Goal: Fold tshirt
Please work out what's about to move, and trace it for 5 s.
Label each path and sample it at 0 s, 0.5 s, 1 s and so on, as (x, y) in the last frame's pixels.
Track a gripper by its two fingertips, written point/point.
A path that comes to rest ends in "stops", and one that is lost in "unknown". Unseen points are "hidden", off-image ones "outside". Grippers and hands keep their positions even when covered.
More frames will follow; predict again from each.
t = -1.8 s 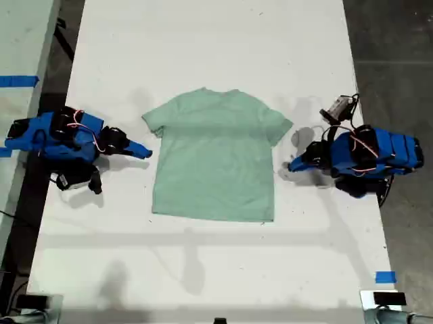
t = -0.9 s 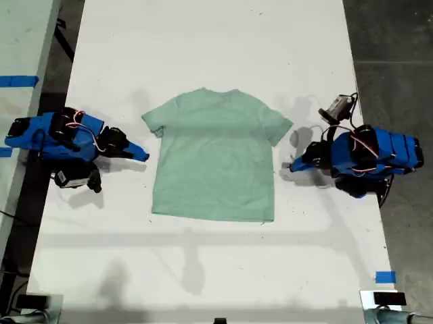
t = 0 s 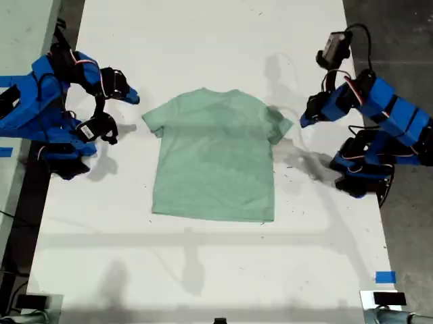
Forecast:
mint green t-shirt: (216, 155) (216, 155) (216, 155) (221, 154) (226, 152) (223, 153) (219, 155) (218, 155) (218, 155) (218, 155) (209, 148)
left gripper: (139, 101)/(136, 103) (141, 92)/(139, 94) (145, 92)/(143, 94) (146, 91)/(143, 93) (147, 91)/(144, 93) (147, 92)/(145, 94) (145, 93)/(143, 95) (158, 101)/(150, 102) (170, 109)/(157, 109) (179, 115)/(163, 116) (163, 106)/(160, 107)
right gripper: (301, 124)/(304, 126) (277, 112)/(296, 113) (276, 124)/(293, 125) (284, 125)/(294, 126) (292, 126)/(295, 127) (265, 113)/(268, 115) (231, 137)/(235, 137) (242, 131)/(252, 131) (253, 125)/(270, 124) (264, 122)/(286, 120) (271, 124)/(293, 122)

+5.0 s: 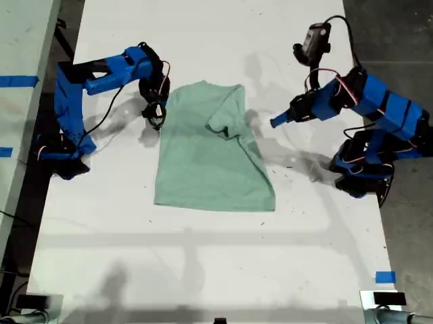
mint green t-shirt: (209, 148) (208, 146) (211, 149) (212, 151) (212, 151) (212, 151) (217, 151) (222, 152) (216, 150) (213, 149) (212, 149)
left gripper: (163, 106)/(160, 107) (173, 93)/(170, 95) (209, 111)/(192, 112) (210, 122)/(186, 121) (193, 146)/(170, 140) (188, 160)/(166, 153) stops
right gripper: (271, 124)/(293, 122) (271, 124)/(293, 122) (270, 127)/(292, 125) (267, 138)/(288, 136) (261, 163)/(281, 158) (260, 179)/(277, 174) (273, 179)/(277, 178) (280, 175)/(283, 175) (255, 179)/(258, 179) (234, 181)/(240, 180) (218, 181)/(233, 178)

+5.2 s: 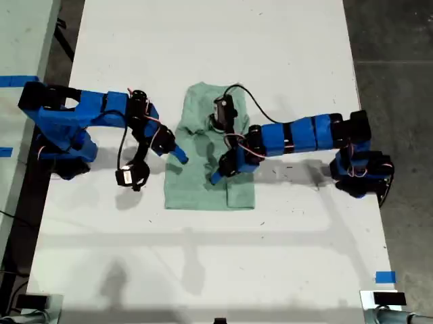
left gripper: (187, 161)/(166, 155) (181, 169)/(165, 165) (175, 169)/(166, 167) (179, 168)/(173, 167) (184, 168)/(180, 168) (193, 164)/(189, 164) (197, 164)/(185, 161) (181, 174)/(169, 169) (177, 195)/(166, 188) (179, 197)/(172, 192) (179, 198)/(176, 197)
right gripper: (212, 182)/(231, 178) (221, 173)/(239, 170) (228, 175)/(246, 171) (229, 175)/(247, 171) (230, 176)/(247, 172) (229, 176)/(247, 172) (229, 177)/(247, 173) (226, 185)/(244, 180) (215, 204)/(230, 199) (217, 206)/(227, 202) (223, 206)/(227, 205)

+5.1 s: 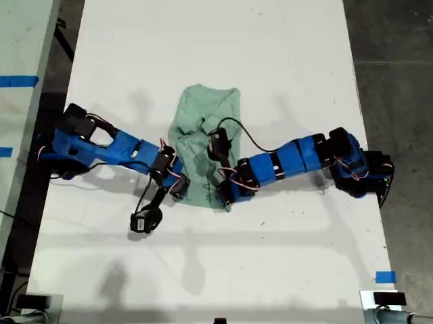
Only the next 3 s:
mint green t-shirt: (206, 148) (207, 157) (209, 145) (209, 135) stops
left gripper: (178, 198)/(175, 197) (180, 207)/(177, 205) (189, 174)/(187, 175) (196, 119)/(192, 119) (180, 51)/(156, 59) (162, 100)/(153, 105) (156, 133)/(153, 136)
right gripper: (225, 206)/(228, 205) (231, 208)/(233, 208) (225, 174)/(227, 174) (232, 126)/(236, 127) (271, 79)/(292, 84) (291, 124)/(301, 128) (292, 151)/(294, 154)

